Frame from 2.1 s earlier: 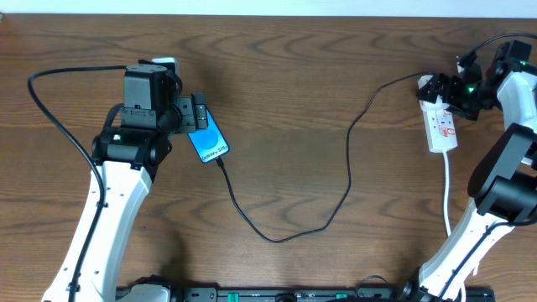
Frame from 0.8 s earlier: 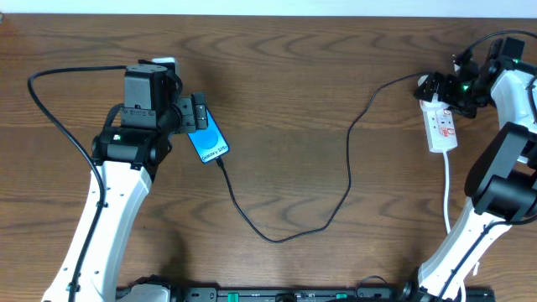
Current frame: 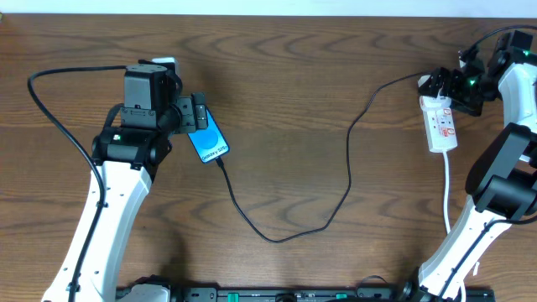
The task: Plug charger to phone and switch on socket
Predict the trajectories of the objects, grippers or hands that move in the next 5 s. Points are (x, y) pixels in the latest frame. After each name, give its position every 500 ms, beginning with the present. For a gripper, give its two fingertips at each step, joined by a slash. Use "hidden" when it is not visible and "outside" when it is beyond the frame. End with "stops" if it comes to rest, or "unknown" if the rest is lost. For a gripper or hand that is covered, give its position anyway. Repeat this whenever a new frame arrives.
robot's right gripper: (417, 89)/(446, 103) (415, 91)/(444, 104) (413, 94)/(442, 106) (412, 94)/(441, 106) (411, 95)/(440, 107) (411, 97)/(440, 110) (437, 92)/(473, 107) (460, 75)/(501, 93) stops

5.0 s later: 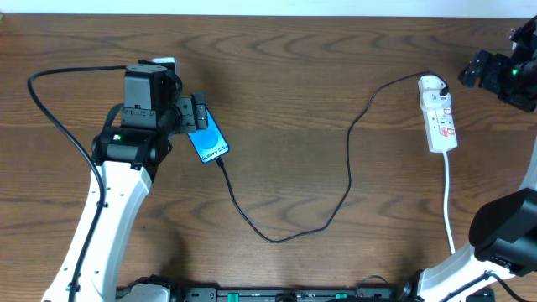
robot's left gripper: (159, 102)/(202, 100) (160, 104)/(202, 102) (158, 103)/(201, 101) (153, 127)/(196, 126) (151, 142)/(194, 142) (150, 157)/(193, 158) (150, 163)/(192, 164) (154, 172)/(195, 173) (152, 173)/(193, 174) (152, 173)/(193, 174) (143, 174)/(185, 172)

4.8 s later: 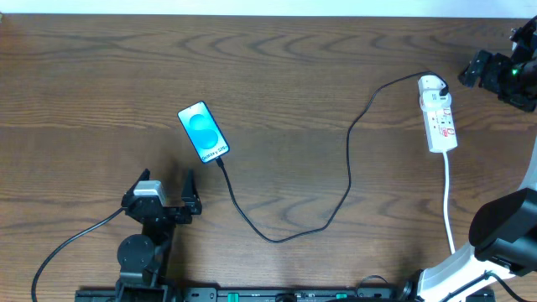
robot's right gripper: (460, 76)/(501, 93) (460, 75)/(501, 93) (460, 75)/(501, 93) (460, 75)/(501, 93) (460, 75)/(501, 93) (460, 76)/(501, 93) (463, 70)/(504, 87) (441, 56)/(483, 68) (446, 43)/(492, 54) (425, 88)/(467, 96) (416, 120)/(458, 127)

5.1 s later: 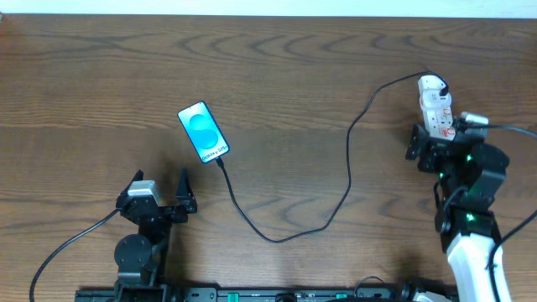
robot's right gripper: (414, 127)/(457, 134) (410, 143)/(453, 149) (386, 159)/(432, 154) (381, 173)/(427, 168) (384, 173)/(431, 169) (388, 171)/(434, 171) (384, 172)/(429, 170) (384, 171)/(428, 171) (385, 170)/(427, 172) (383, 172)/(428, 170) (380, 173)/(425, 170)

